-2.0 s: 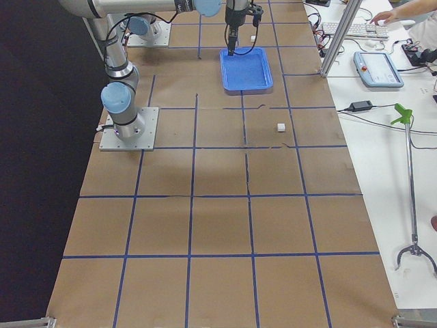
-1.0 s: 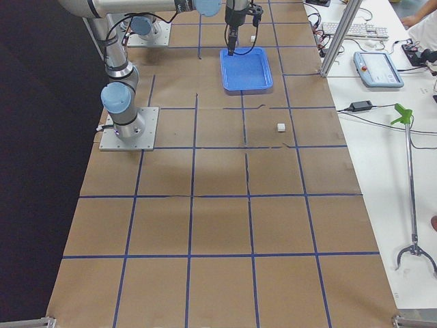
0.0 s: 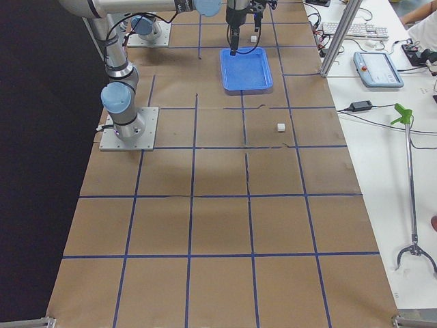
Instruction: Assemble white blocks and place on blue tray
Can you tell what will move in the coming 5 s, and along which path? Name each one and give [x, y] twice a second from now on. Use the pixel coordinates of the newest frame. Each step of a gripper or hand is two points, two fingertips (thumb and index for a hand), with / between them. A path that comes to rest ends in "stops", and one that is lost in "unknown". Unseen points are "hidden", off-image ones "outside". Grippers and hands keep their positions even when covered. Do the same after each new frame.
white block: [253, 39] hidden hidden hidden hidden hidden [241, 68] stops
robot's left gripper: [256, 24]/[256, 32] [255, 34]/[254, 42] [254, 37]/[254, 42] [259, 33]/[258, 37] [256, 44]/[252, 46] [248, 56]/[242, 57] [244, 66]/[239, 66] [246, 69]/[237, 69] [254, 49]/[239, 51] [251, 15]/[235, 17] outside/[230, 4]
robot's right gripper: [233, 41]/[233, 55] [235, 47]/[244, 59] [237, 66]/[256, 74] [247, 86]/[269, 85] [262, 102]/[283, 99] [273, 116]/[292, 115] [274, 124]/[292, 124] [272, 127]/[289, 127] [273, 128]/[287, 127] [278, 127]/[284, 127] [282, 119]/[289, 119]

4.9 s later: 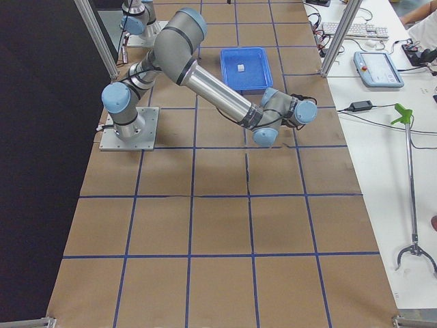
robot's left gripper: [244, 0]/[230, 5] outside outside outside stops
robot's right gripper: [281, 123]/[288, 122] [278, 104]/[286, 103] [267, 84]/[274, 83] [259, 69]/[265, 69] [247, 69]/[253, 69] [242, 72]/[248, 72] [240, 71]/[246, 71] stops

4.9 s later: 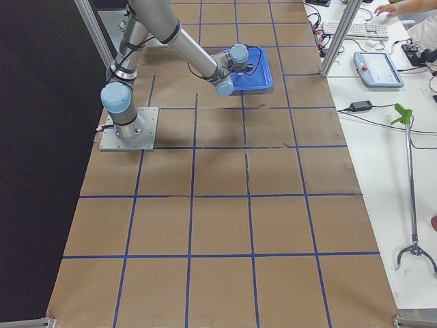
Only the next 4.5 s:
human hand: [386, 16]/[376, 14] [376, 20]/[362, 18] [372, 21]/[358, 18] [369, 23]/[355, 19] [366, 23]/[352, 19] [364, 22]/[352, 19] [363, 21]/[351, 18] [362, 20]/[351, 18] outside outside
robot's right gripper: [237, 73]/[243, 72] [237, 73]/[243, 72] [237, 73]/[243, 72] [236, 72]/[244, 72] [237, 72]/[245, 71] [237, 70]/[248, 70] [240, 63]/[256, 64] [241, 61]/[257, 66] [245, 60]/[258, 71] [239, 57]/[245, 71]

